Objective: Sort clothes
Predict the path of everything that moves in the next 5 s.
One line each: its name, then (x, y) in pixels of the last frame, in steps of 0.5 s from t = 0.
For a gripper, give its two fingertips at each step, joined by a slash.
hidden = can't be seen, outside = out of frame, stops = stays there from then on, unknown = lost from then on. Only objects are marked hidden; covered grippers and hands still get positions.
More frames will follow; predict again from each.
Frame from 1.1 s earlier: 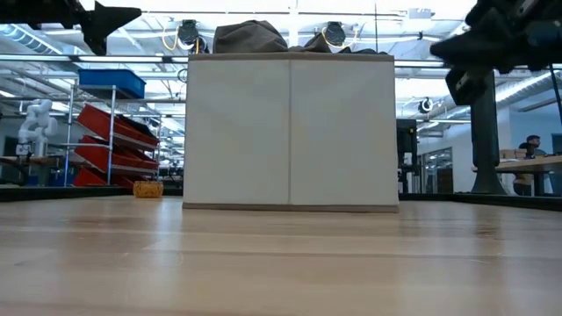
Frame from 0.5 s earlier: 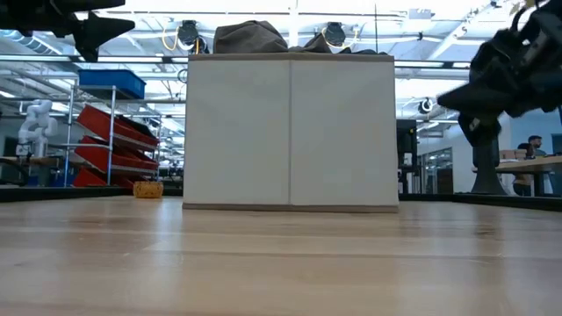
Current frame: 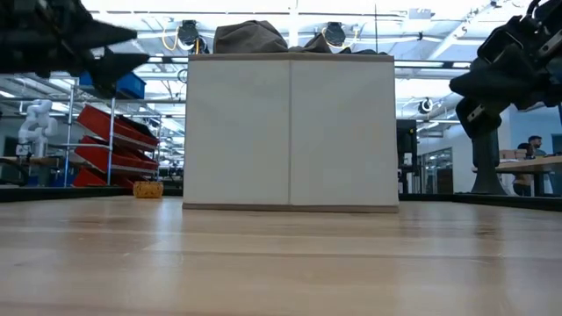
left gripper: (150, 57)/(137, 34) (151, 77)/(139, 57) (151, 84)/(140, 66) stops
right gripper: (450, 85)/(458, 91) (454, 106)/(462, 111) (455, 114)/(463, 118) stops

